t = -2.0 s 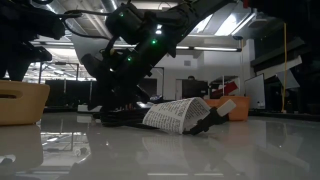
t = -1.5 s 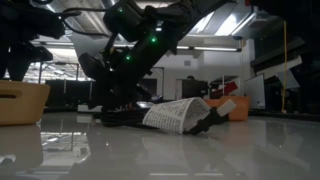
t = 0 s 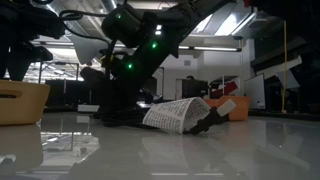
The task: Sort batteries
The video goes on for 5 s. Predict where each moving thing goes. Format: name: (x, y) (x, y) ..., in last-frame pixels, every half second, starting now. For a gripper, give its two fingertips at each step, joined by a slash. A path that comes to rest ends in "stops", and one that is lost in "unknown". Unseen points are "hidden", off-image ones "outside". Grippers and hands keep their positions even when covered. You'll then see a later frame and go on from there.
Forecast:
dark battery: hidden hidden (162, 71) (214, 79) hidden hidden hidden hidden hidden hidden hidden
robot's left gripper: (14, 82)/outside (19, 82)/(5, 77) (72, 56)/(62, 47) (128, 45)/(124, 38) (159, 65)/(159, 60) (180, 74)/(182, 71) (184, 84)/(184, 84) (186, 79)/(186, 81) (189, 76)/(188, 77) (196, 47)/(196, 46) (200, 37)/(200, 35)
robot's right gripper: (101, 116)/(101, 116) (120, 88)/(120, 88) (178, 59)/(178, 59) (221, 70)/(221, 70) (222, 88)/(222, 88) (220, 93)/(220, 92) (227, 83)/(226, 81) (219, 62)/(219, 61) (222, 53)/(222, 53) (226, 70)/(226, 70) (204, 96)/(206, 96)

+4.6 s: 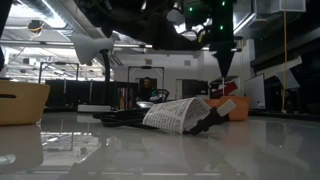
robot's left gripper: (197, 46)/(197, 45) (201, 35)/(200, 33) (192, 57)/(191, 57) (185, 100)/(184, 103) (180, 118)/(179, 121) (175, 125)/(172, 128) (182, 118)/(180, 121) (185, 116)/(183, 119) (186, 115)/(185, 117) (188, 114)/(187, 117) (190, 105)/(188, 106)
robot's right gripper: (224, 77)/(225, 76) (204, 98)/(206, 98) (207, 88)/(209, 88) (201, 62)/(203, 63) (197, 50)/(198, 52) (206, 45)/(207, 48) (210, 43)/(210, 46) stops

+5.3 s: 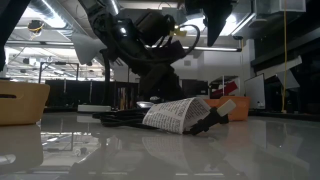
robot's left gripper: (191, 105)/(191, 106) (187, 118)/(186, 120) (179, 125)/(179, 126) (180, 124)/(180, 124) (185, 118)/(186, 118) (206, 93)/(206, 92) (212, 84)/(213, 84) (206, 79)/(208, 79) (198, 91)/(196, 92) (204, 90)/(201, 92) (204, 101)/(201, 104)
robot's right gripper: (210, 44)/(210, 46) (210, 44)/(210, 46) (220, 44)/(220, 47) (225, 22)/(225, 24) (235, 18)/(236, 20) (244, 47)/(245, 48) (242, 59)/(244, 60) (241, 59)/(243, 59) (238, 57)/(240, 58) (238, 56)/(239, 57) (235, 54)/(237, 56)

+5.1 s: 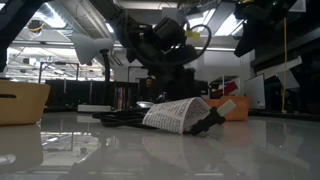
robot's left gripper: (203, 104)/(200, 107) (199, 117)/(196, 120) (192, 122)/(188, 125) (183, 123)/(178, 125) (178, 124)/(178, 124) (180, 110)/(180, 110) (159, 69)/(159, 69) (89, 55)/(89, 55) (24, 66)/(21, 64) (6, 86)/outside (21, 80)/(8, 76)
robot's right gripper: (235, 54)/(237, 56) (236, 54)/(237, 56) (236, 54)/(237, 56) (236, 54)/(237, 56) (236, 54)/(237, 56) (236, 54)/(237, 56) (216, 50)/(218, 54) (192, 84)/(194, 86) (193, 100)/(196, 102) stops

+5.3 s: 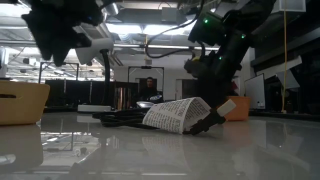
robot's left gripper: (55, 65)/(46, 61) (65, 59)/(57, 55) (66, 59)/(58, 55) (71, 58)/(62, 54) (88, 52)/(80, 47) (124, 48)/(117, 44) (145, 44)/(141, 41) (171, 59)/(171, 56) (191, 104)/(193, 104) (180, 115)/(182, 116) (179, 122)/(181, 123)
robot's right gripper: (193, 114)/(198, 116) (193, 117)/(199, 119) (191, 116)/(196, 116) (194, 123)/(197, 123) (196, 118)/(197, 118) (208, 85)/(208, 85) (220, 77)/(220, 76) (231, 74)/(232, 71) (235, 54)/(236, 51) (240, 39)/(241, 38) (245, 29)/(247, 29)

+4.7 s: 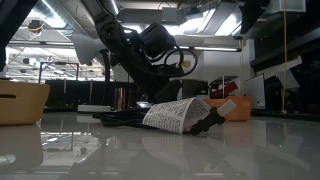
gray battery: hidden hidden hidden hidden (140, 59) (62, 50) hidden hidden hidden hidden hidden
robot's left gripper: (179, 121)/(182, 122) (177, 123)/(179, 124) (179, 119)/(179, 119) (182, 90)/(182, 90) (139, 59)/(139, 59) (45, 46)/(44, 44) (18, 41)/(14, 39) (10, 39)/(3, 35) (48, 14)/(46, 11) (67, 15)/(66, 11) (83, 32)/(81, 28)
robot's right gripper: (242, 34)/(244, 33) (246, 28)/(248, 28) (246, 28)/(248, 28) (246, 28)/(248, 28) (254, 35)/(257, 35) (257, 61)/(259, 63) (250, 63)/(252, 67) (247, 61)/(249, 65) (242, 48)/(243, 52) (256, 38)/(257, 42) (268, 29)/(268, 34)

